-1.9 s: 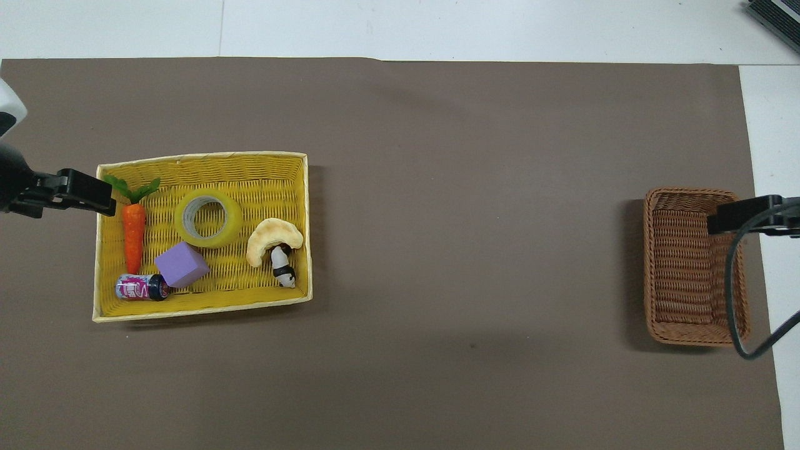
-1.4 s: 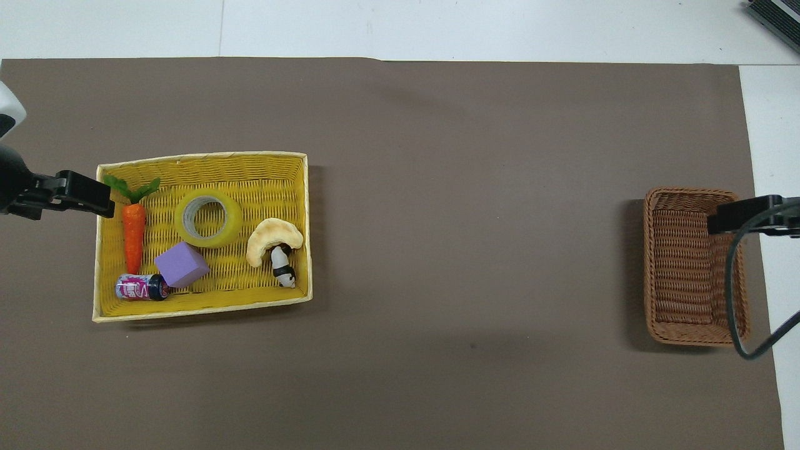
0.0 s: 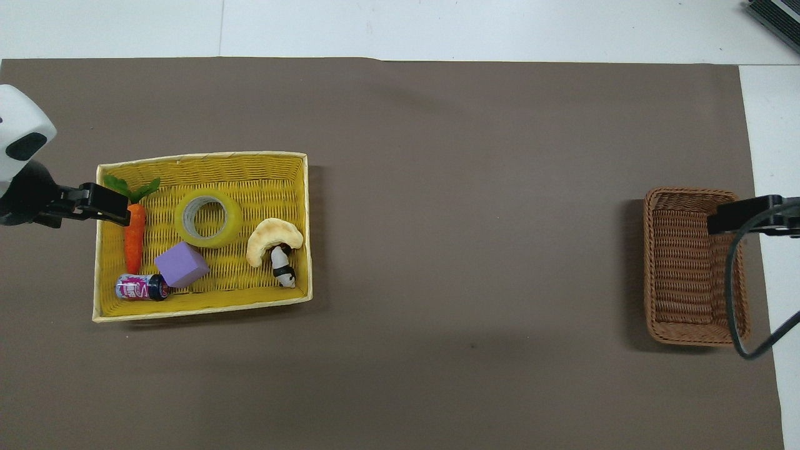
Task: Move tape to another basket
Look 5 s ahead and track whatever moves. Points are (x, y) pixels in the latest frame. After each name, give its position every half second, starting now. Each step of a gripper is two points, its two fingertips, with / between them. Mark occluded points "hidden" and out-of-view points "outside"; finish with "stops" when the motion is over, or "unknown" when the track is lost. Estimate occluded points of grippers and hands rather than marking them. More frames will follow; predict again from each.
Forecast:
yellow tape roll: (209, 219) (209, 219) (209, 219) (209, 219) (207, 220) (203, 213) (192, 200) (201, 194) (271, 202) (361, 215) (423, 230)
robot's left gripper: (134, 215)/(71, 217) (158, 215)/(104, 219) (186, 213)/(144, 216) (190, 216)/(165, 218) (188, 222)/(178, 223) (178, 207)/(167, 209) (167, 198)/(156, 200) (172, 198)/(161, 200) (256, 206)/(245, 209) (343, 222)/(332, 228) (408, 248)/(397, 254)
robot's right gripper: (792, 227)/(715, 224) (792, 227)/(715, 224) (792, 227)/(715, 224) (792, 227)/(715, 224) (792, 227)/(715, 224) (792, 227)/(715, 224) (792, 227)/(715, 224) (792, 227)/(715, 224) outside/(725, 223) (787, 237)/(715, 231) (668, 236)/(618, 226)

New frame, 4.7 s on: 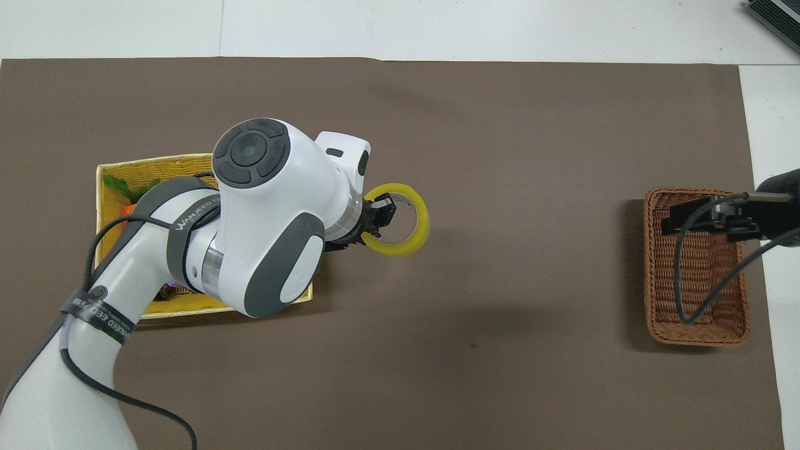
yellow tape roll: (394, 220) (441, 236) (473, 263) (488, 281) (494, 286) (501, 296) (524, 299) (529, 294) (533, 292) (570, 269) (598, 253)
robot's left gripper: (372, 229)/(361, 235) (422, 247)/(411, 253) (450, 268)/(438, 272) (465, 287)/(454, 291) (472, 292)/(461, 296) (483, 304)/(471, 307) (502, 301)/(490, 304) (507, 296)/(493, 300) (509, 274)/(459, 294) (400, 228)/(353, 253) (280, 197)/(231, 212)
robot's right gripper: (734, 233)/(671, 227) (641, 241)/(596, 227) (566, 244)/(528, 229) (562, 262)/(525, 258) (566, 278)/(532, 276) (558, 282)/(524, 279) (554, 288)/(523, 286) (539, 292)/(536, 291) (542, 291)/(542, 291) (582, 269)/(582, 269) (661, 223)/(661, 223)

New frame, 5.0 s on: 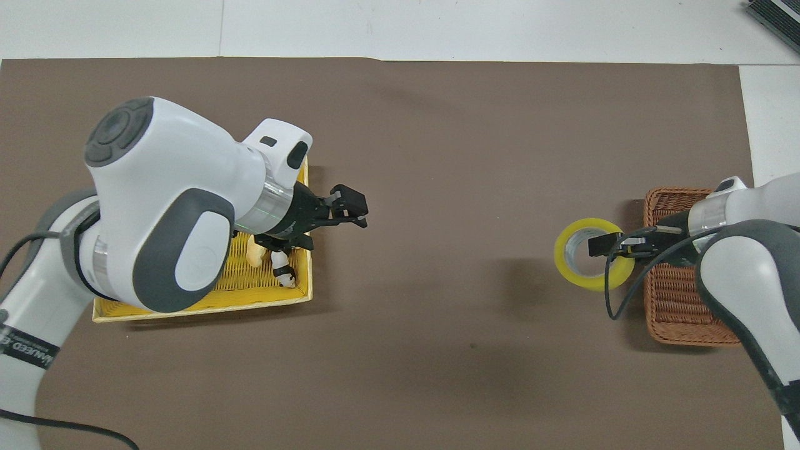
yellow tape roll: (594, 254) (694, 225) (689, 234) (689, 235) (691, 240) stops
robot's left gripper: (284, 197)/(235, 213) (188, 189)/(131, 199) (109, 201)/(41, 206) (96, 201)/(25, 206) (97, 201)/(25, 205) (85, 201)/(10, 206) (81, 202)/(4, 207) stops
robot's right gripper: (657, 224)/(657, 224) (702, 228)/(702, 228) (697, 237)/(697, 237) (703, 242)/(687, 239) (735, 228)/(699, 225) (736, 207)/(692, 209) (686, 216)/(635, 206) (681, 217)/(621, 204) (788, 227)/(713, 210) (799, 236)/(724, 225) (796, 235)/(721, 227)

